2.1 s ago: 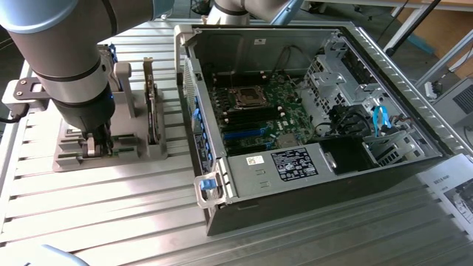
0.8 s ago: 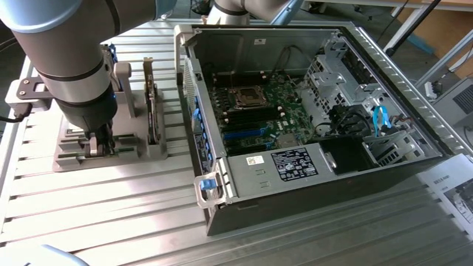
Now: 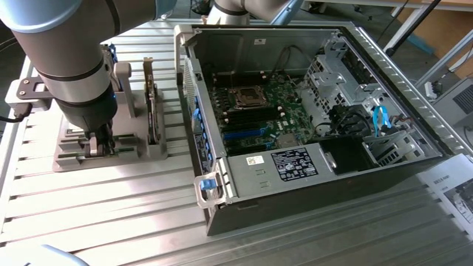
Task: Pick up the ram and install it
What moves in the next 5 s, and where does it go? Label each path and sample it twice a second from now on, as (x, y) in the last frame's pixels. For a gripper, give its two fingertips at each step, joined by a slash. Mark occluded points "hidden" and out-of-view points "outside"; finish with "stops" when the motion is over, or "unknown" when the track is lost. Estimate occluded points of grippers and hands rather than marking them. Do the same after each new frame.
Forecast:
green RAM stick: (96, 153) (96, 153) (96, 153) (96, 153) (96, 153) (95, 152) (95, 151) (94, 150) (93, 147) (91, 144) (90, 143)
gripper: (108, 149)/(107, 154) (108, 150)/(108, 153) (108, 151)/(108, 152) (108, 151)/(108, 152) (107, 151)/(107, 151) (107, 149)/(107, 150) (106, 147)/(106, 148) (105, 145)/(105, 146) (105, 144)/(105, 144) (104, 142)/(104, 142) (103, 139)/(103, 140)

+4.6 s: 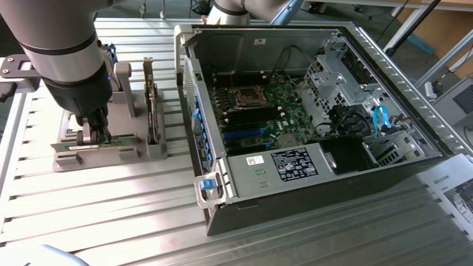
green RAM stick: (91, 144) (90, 142) (88, 140) (86, 137) (84, 134) (82, 131) (81, 127) (79, 124) (77, 120) (75, 117) (72, 113)
gripper: (104, 141)/(104, 142) (103, 139)/(103, 140) (102, 136)/(102, 137) (100, 133)/(100, 134) (99, 129)/(99, 130) (97, 126)/(97, 127) (96, 123)/(96, 123) (94, 119)/(94, 120) (92, 115)/(92, 115) (91, 111)/(91, 111) (89, 107)/(89, 108)

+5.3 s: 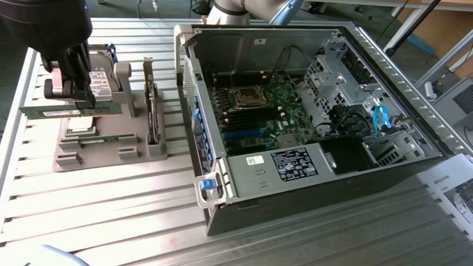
green RAM stick: (71, 110) (69, 107) (66, 103) (64, 100) (63, 99) (62, 97) (61, 95) (62, 95) (64, 95) (68, 95) (73, 95)
gripper: (88, 104)/(88, 105) (86, 101)/(86, 101) (85, 96)/(85, 97) (83, 93)/(83, 94) (82, 90)/(82, 91) (81, 88)/(81, 89) (81, 87)/(80, 88) (81, 87)/(80, 88) (83, 87)/(83, 88) (87, 87)/(87, 87) (91, 86)/(91, 87)

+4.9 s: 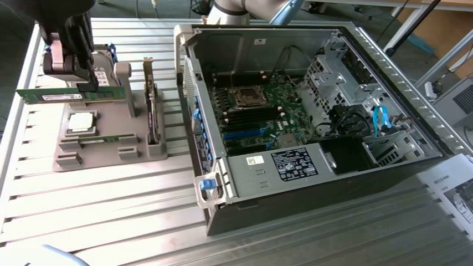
green RAM stick: (72, 95) (77, 95) (80, 94) (79, 93) (79, 93) (78, 92) (79, 91) (79, 91) (82, 91) (86, 90) (92, 90)
gripper: (90, 86)/(90, 87) (95, 86)/(95, 87) (99, 86)/(99, 87) (99, 86)/(99, 87) (98, 85)/(98, 86) (98, 84)/(98, 84) (97, 82)/(97, 83) (97, 82)/(97, 82) (100, 82)/(100, 82) (105, 81)/(105, 82) (109, 81)/(109, 82)

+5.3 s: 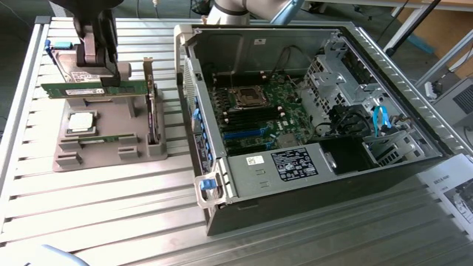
green RAM stick: (95, 89) (102, 89) (108, 89) (114, 88) (121, 88) (127, 87) (133, 87) (140, 86) (146, 86) (152, 86) (159, 85)
gripper: (113, 81)/(112, 82) (118, 80)/(118, 81) (125, 80)/(125, 81) (131, 80)/(131, 80) (138, 79)/(138, 80) (144, 79)/(144, 80) (150, 79)/(150, 79) (156, 78)/(156, 79) (162, 78)/(162, 79) (168, 78)/(168, 78) (175, 77)/(175, 78)

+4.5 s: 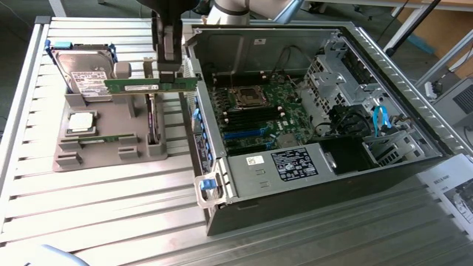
green RAM stick: (152, 86) (159, 85) (167, 85) (174, 84) (180, 83) (187, 83) (194, 83) (203, 82) (212, 82) (221, 81) (230, 81)
gripper: (168, 78)/(168, 78) (175, 77)/(175, 78) (182, 77)/(182, 77) (189, 76)/(189, 77) (195, 76)/(195, 77) (201, 76)/(201, 76) (209, 75)/(209, 76) (217, 75)/(217, 75) (225, 74)/(225, 75) (233, 74)/(233, 74) (241, 73)/(241, 74)

